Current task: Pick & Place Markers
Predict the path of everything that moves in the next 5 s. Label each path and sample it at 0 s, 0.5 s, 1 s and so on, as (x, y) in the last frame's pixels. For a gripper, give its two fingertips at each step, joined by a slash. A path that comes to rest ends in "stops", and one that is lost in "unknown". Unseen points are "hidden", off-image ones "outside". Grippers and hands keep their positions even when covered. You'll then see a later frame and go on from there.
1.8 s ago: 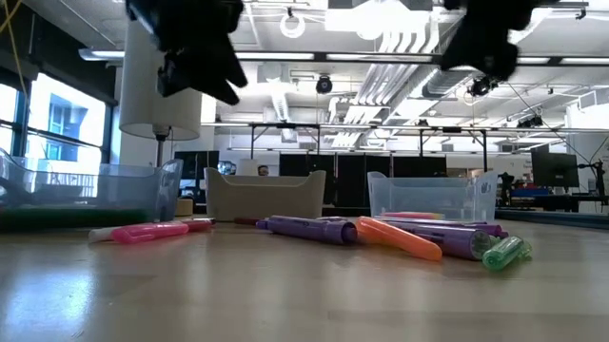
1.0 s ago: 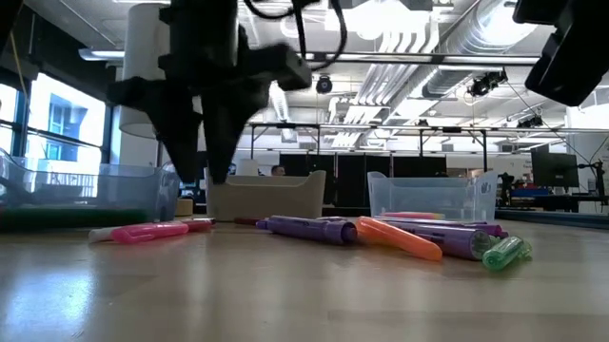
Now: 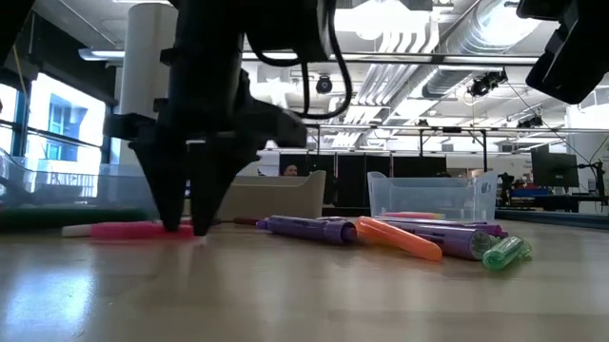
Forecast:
pink highlighter: (143, 231) (142, 232) (142, 232) (141, 232) (168, 214) (235, 165) (334, 87) (377, 101) (398, 143) (409, 173) (415, 191)
robot's left gripper: (173, 233)/(198, 238) (201, 210)/(221, 212) (154, 201)/(159, 208) (126, 255)/(126, 260) (138, 254)/(139, 256) (219, 188)/(223, 188) (342, 85)/(345, 83) (378, 100)/(380, 98) (400, 148)/(402, 147) (401, 151)/(408, 147) (409, 136)/(417, 131)
robot's right gripper: (552, 83)/(552, 83) (548, 82)/(548, 82) (533, 74)/(533, 74) (511, 66)/(511, 66) (509, 62)/(509, 62) (511, 64)/(511, 64) (528, 141)/(528, 141) (491, 158)/(491, 158) (480, 147)/(480, 147) (492, 150)/(492, 150) (512, 152)/(512, 152)

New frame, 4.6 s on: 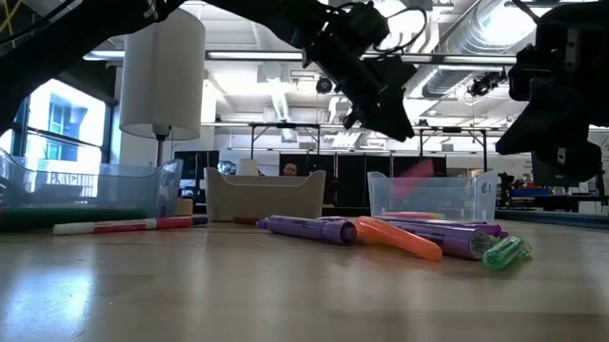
pink highlighter: (411, 179) (417, 194) (422, 209) (425, 218) stops
robot's left gripper: (404, 140)/(412, 137) (410, 130)/(418, 124) (442, 138)/(442, 138) (348, 124)/(348, 124) (187, 89)/(187, 89) (174, 68)/(174, 68) (163, 65)/(163, 65) stops
robot's right gripper: (497, 151)/(497, 151) (512, 152)/(512, 152) (513, 153)/(513, 153) (496, 137)/(496, 137) (424, 116)/(424, 116) (410, 187)/(410, 187) (411, 212)/(418, 211) (416, 226)/(419, 226) (414, 229)/(420, 229) (402, 229)/(409, 228) (409, 247)/(415, 246)

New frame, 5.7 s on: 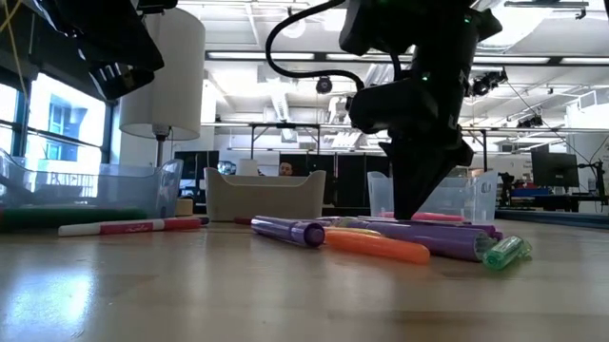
thick purple marker: (436, 229) (436, 229) (436, 229) (426, 202) (356, 134) (229, 84) (132, 134) (79, 192) (72, 199) (71, 199) (64, 206)
robot's left gripper: (161, 62)/(161, 62) (158, 61)/(158, 61) (158, 60)/(158, 60) (154, 58)/(154, 58) outside outside outside outside outside (201, 29)/outside (234, 68)/(238, 44)
robot's right gripper: (407, 229)/(408, 229) (407, 232)/(412, 231) (421, 252)/(427, 250) (415, 240)/(419, 239) (353, 118)/(358, 122) (222, 77)/(227, 83) (109, 106)/(117, 114) (111, 124)/(132, 141) (255, 115)/(263, 119) (317, 120)/(317, 121) (464, 122)/(464, 122)

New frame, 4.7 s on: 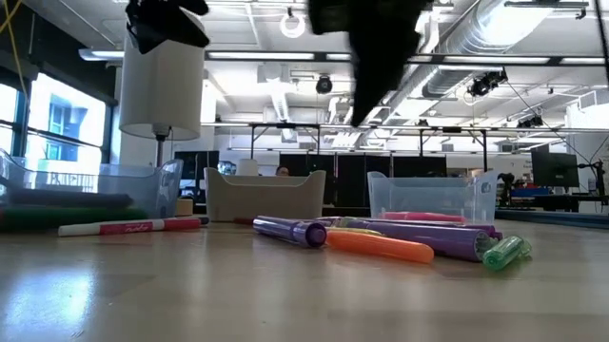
thick purple marker: (70, 199) (61, 209) stops
thick purple marker: (290, 231) (290, 231) (290, 231) (290, 231) (281, 231) (271, 189) (263, 87) (175, 101) (126, 182) (128, 201) (127, 201)
yellow highlighter: (354, 235) (354, 235) (354, 235) (354, 235) (359, 235) (366, 235) stops
robot's left gripper: (209, 42)/(208, 13) (247, 83)/(252, 64) (301, 145)/(294, 140) (301, 196)/(269, 203) (286, 246)/(260, 252) (265, 250)/(260, 250) (278, 100)/(277, 95) (186, 103)/(186, 100) (102, 163)/(105, 161) (123, 150)/(130, 144) (193, 78)/(199, 64)
robot's right gripper: (354, 128)/(354, 128) (501, 120)/(501, 120) (527, 111)/(527, 111) (527, 108)/(527, 108) (519, 109)/(519, 109) (521, 109)/(521, 109) (518, 109)/(518, 109) (490, 91)/(490, 91) (485, 89)/(485, 89) (455, 94)/(455, 94) (412, 150)/(412, 150)

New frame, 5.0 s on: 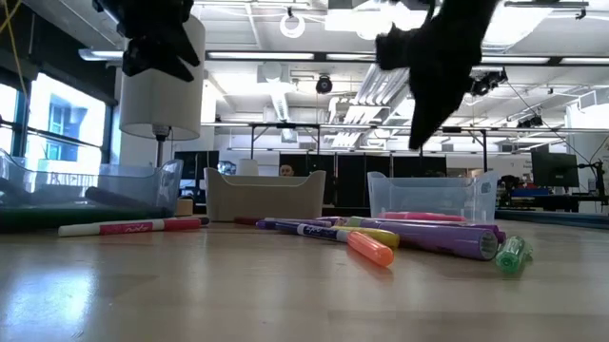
red and white Expo marker: (131, 227) (131, 227) (131, 227) (131, 227) (131, 227) (131, 227) (131, 227) (131, 227) (106, 227) (80, 226) (78, 226)
thin purple highlighter: (419, 222) (419, 222) (423, 222) (415, 186) (411, 136) (434, 174) hidden hidden hidden hidden hidden
robot's left gripper: (193, 78)/(199, 64) (202, 67)/(207, 51) (202, 67)/(207, 52) (202, 67)/(207, 51) (206, 68)/(211, 52) (210, 98)/(217, 85) (220, 103)/(232, 93) (198, 144)/(214, 140) (156, 204)/(169, 210) (143, 229)/(154, 239) (148, 216)/(159, 223)
robot's right gripper: (412, 150)/(412, 150) (428, 224)/(425, 221) (431, 246)/(430, 245) (416, 194)/(416, 194) (406, 137)/(408, 138) (433, 175)/(438, 174) (449, 156)/(455, 157) (465, 101)/(467, 106) (472, 77)/(473, 80) (470, 62)/(470, 64) (459, 58)/(460, 60)

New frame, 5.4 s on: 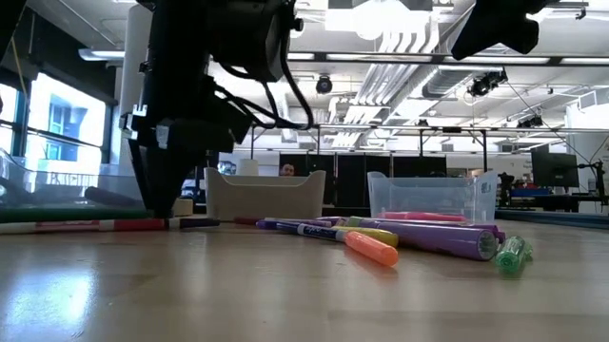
red and white Expo marker: (79, 226) (67, 227) (87, 226) (94, 236) (67, 250) (33, 262) (9, 274) (5, 275) (24, 265) (51, 255) (72, 249)
thick purple marker: (61, 209) (61, 209) (77, 209) (92, 209) stops
thick purple marker: (127, 201) (127, 201) (142, 199) (157, 199) (144, 200) stops
dark blue and white Expo marker: (161, 224) (160, 224) (170, 225) (187, 228) (172, 225) (157, 222) stops
clear plastic bin: (84, 193) (84, 193) (94, 192) (105, 192) stops
robot's left gripper: (152, 210)/(161, 218) (133, 227)/(137, 236) (161, 240)/(165, 244) (167, 243)/(167, 243) (127, 228)/(127, 229) (148, 214)/(148, 214) (214, 119)/(214, 119) (133, 23)/(132, 22) (111, 30)/(111, 30) (90, 108)/(45, 77) (107, 212)/(72, 220)
robot's right gripper: (454, 57)/(455, 59) (453, 57)/(454, 59) (452, 56)/(454, 59) (453, 57)/(454, 59) (454, 57)/(455, 59) (454, 56)/(455, 59) (463, 55)/(464, 58) (483, 41)/(482, 45) (482, 34)/(482, 38) stops

